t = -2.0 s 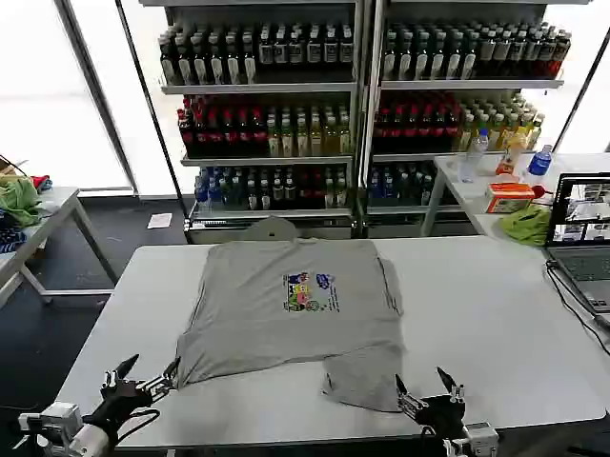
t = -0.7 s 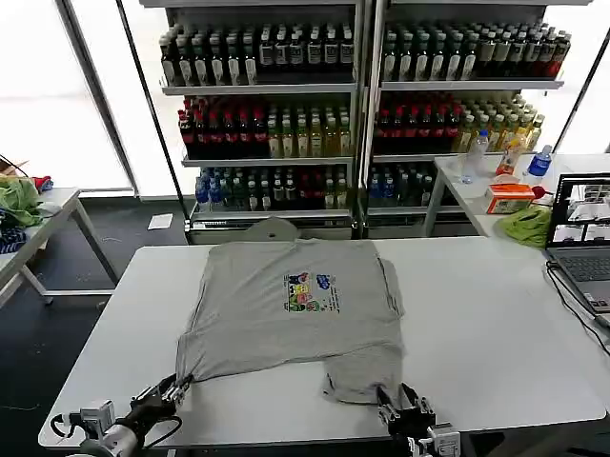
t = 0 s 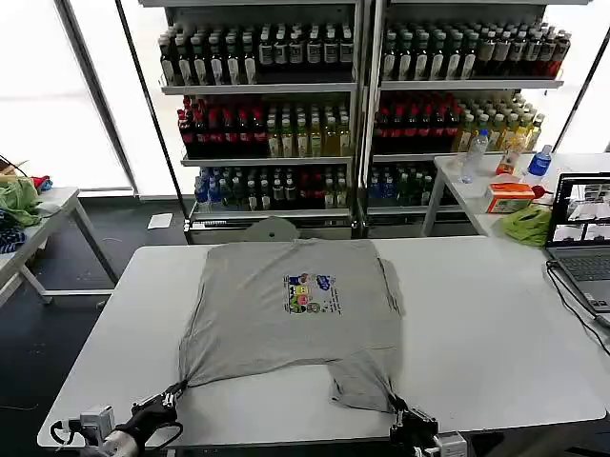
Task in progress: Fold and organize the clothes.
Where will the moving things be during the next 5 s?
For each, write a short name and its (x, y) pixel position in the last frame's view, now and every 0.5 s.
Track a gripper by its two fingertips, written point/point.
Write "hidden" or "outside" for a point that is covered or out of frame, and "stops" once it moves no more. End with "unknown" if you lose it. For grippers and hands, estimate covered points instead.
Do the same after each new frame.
grey printed T-shirt: (295, 316) (296, 327) (294, 319) (292, 311) (288, 302) (289, 300) (289, 300) (289, 300) (289, 300) (289, 303) (289, 309)
robot's left gripper: (187, 388)/(187, 388) (174, 398)/(174, 398) (159, 398)/(159, 398) (166, 353)/(166, 353) (181, 318)/(181, 318) (178, 306)/(206, 306) (166, 302)/(195, 303) (173, 329)/(202, 330) (188, 338)/(197, 338) (190, 342)/(190, 342) (188, 345)/(189, 345)
robot's right gripper: (392, 397)/(392, 397) (393, 417)/(393, 417) (392, 395)/(392, 395) (386, 343)/(386, 343) (382, 300)/(382, 300) (360, 287)/(391, 282) (372, 292)/(404, 287) (387, 332)/(420, 329) (400, 341)/(400, 341) (392, 344)/(392, 344) (387, 344)/(387, 344)

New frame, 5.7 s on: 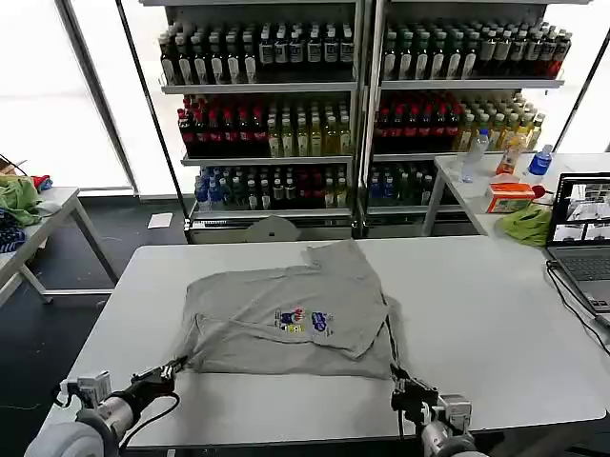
grey printed T-shirt: (290, 317) (290, 339) (288, 354) stops
robot's left gripper: (186, 361)/(187, 361) (178, 391)/(178, 391) (149, 411)/(184, 411) (129, 383)/(164, 383) (137, 333)/(168, 335) (155, 310)/(182, 311) (167, 309)/(193, 310) (166, 310)/(191, 312) (172, 315)/(187, 316) (186, 323)/(186, 323) (190, 322)/(190, 322)
robot's right gripper: (393, 370)/(393, 370) (405, 387)/(405, 387) (387, 396)/(423, 389) (398, 361)/(434, 353) (375, 294)/(403, 286) (354, 257)/(379, 249) (346, 259)/(370, 253) (348, 265)/(348, 265) (344, 267)/(344, 267) stops

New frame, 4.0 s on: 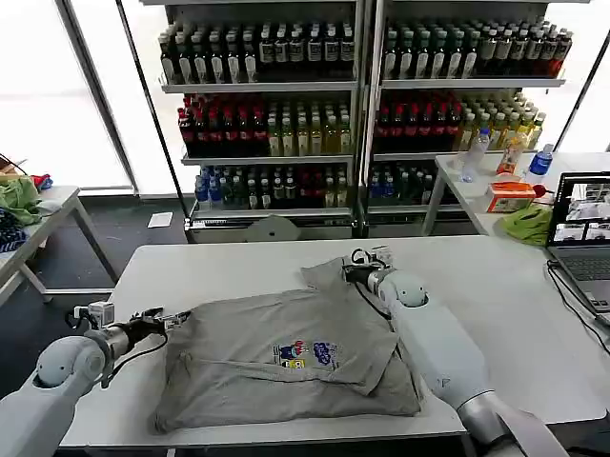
robot's left gripper: (172, 315)/(187, 316) (186, 323)/(186, 323) (190, 322)/(190, 322) (187, 311)/(187, 311) (181, 296)/(181, 296) (187, 303)/(187, 303) (190, 307)/(190, 307) stops
robot's right gripper: (344, 267)/(344, 267) (343, 265)/(343, 265) (342, 265)/(342, 265) (341, 258)/(341, 258) (349, 258)/(349, 258) (349, 276)/(375, 271) (343, 262)/(369, 255) (342, 262)/(366, 256) (343, 271)/(343, 271) (339, 271)/(339, 271) (343, 265)/(343, 265)

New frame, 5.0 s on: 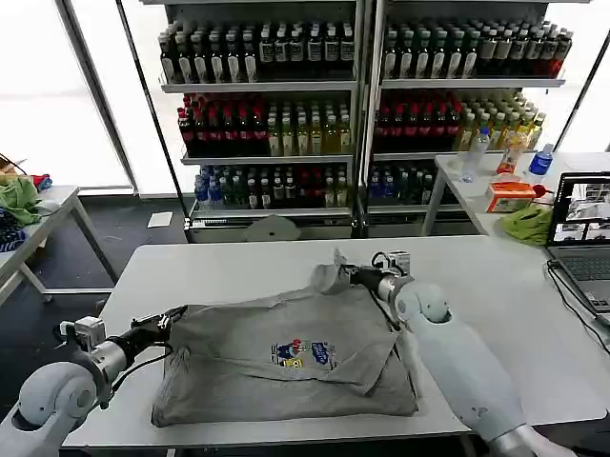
grey printed T-shirt: (286, 354) (286, 358) (286, 362) (287, 371) (288, 376) (289, 376) (289, 376) (289, 376) (289, 376) (287, 375) (232, 372)
robot's left gripper: (187, 309)/(187, 309) (185, 308)/(185, 308) (182, 309)/(182, 309) (178, 337)/(178, 337) (176, 375)/(180, 375) (140, 357)/(174, 360) (127, 351)/(162, 348) (154, 369)/(188, 364) (181, 381)/(181, 381) (189, 381)/(189, 381) (132, 357)/(132, 357)
robot's right gripper: (343, 265)/(343, 265) (351, 268)/(351, 268) (370, 297)/(370, 297) (375, 332)/(375, 332) (360, 363)/(388, 356) (373, 347)/(402, 337) (391, 322)/(424, 311) (404, 321)/(438, 309) (405, 316)/(440, 305) stops

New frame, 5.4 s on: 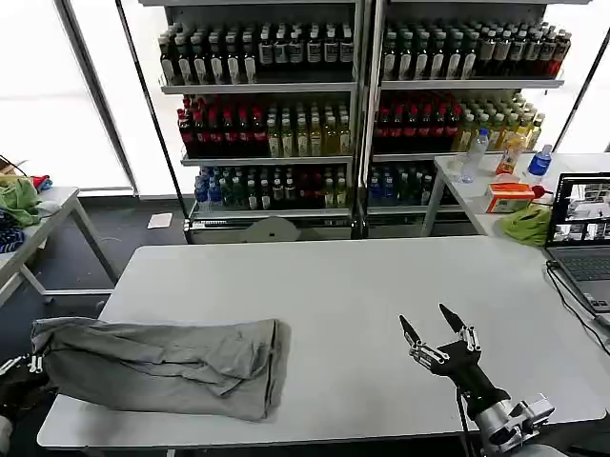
grey printed T-shirt: (162, 368) (193, 365) (201, 367) (209, 369) (215, 370) (215, 370) (215, 370) (215, 370) (215, 370) (217, 370) (175, 360)
robot's left gripper: (53, 339)/(53, 339) (128, 306)/(128, 306) (213, 325)/(213, 325) (229, 342)/(257, 342) (226, 336)/(256, 337) (200, 318)/(231, 317) (164, 336)/(194, 334) (154, 354)/(184, 351) (173, 358)/(173, 357) (179, 352)/(179, 352) (136, 338)/(136, 338)
robot's right gripper: (400, 315)/(434, 305) (406, 318)/(441, 309) (412, 324)/(447, 316) (410, 325)/(445, 317) (407, 326)/(442, 318) (401, 327)/(436, 318) (400, 326)/(434, 316) stops

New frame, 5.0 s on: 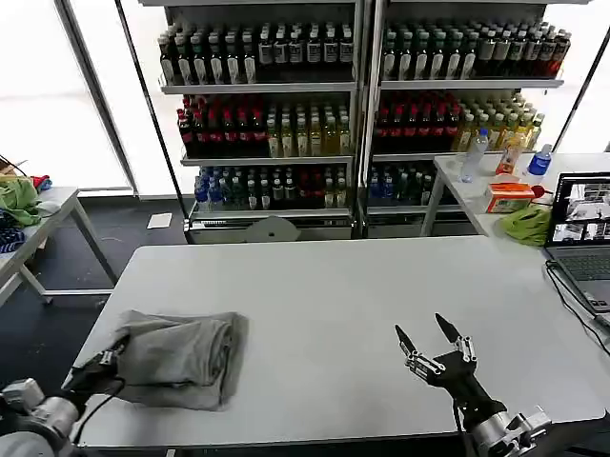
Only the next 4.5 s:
grey printed T-shirt: (175, 360) (96, 344) (77, 331) (163, 346) (225, 357) (255, 361) (255, 361) (253, 361) (249, 362) (271, 359)
robot's left gripper: (136, 338)/(136, 338) (46, 309)/(46, 309) (50, 287)/(50, 287) (186, 326)/(186, 326) (252, 333)/(281, 329) (280, 299)/(306, 295) (228, 281)/(252, 275) (194, 288)/(220, 281) (187, 304)/(215, 297) (182, 310)/(210, 303)
robot's right gripper: (395, 324)/(430, 314) (394, 323)/(428, 313) (399, 323)/(432, 314) (406, 323)/(439, 315) (396, 329)/(430, 321) (368, 333)/(399, 326) (329, 335)/(355, 331) (294, 338)/(315, 336) (288, 343)/(288, 343) (308, 338)/(308, 338)

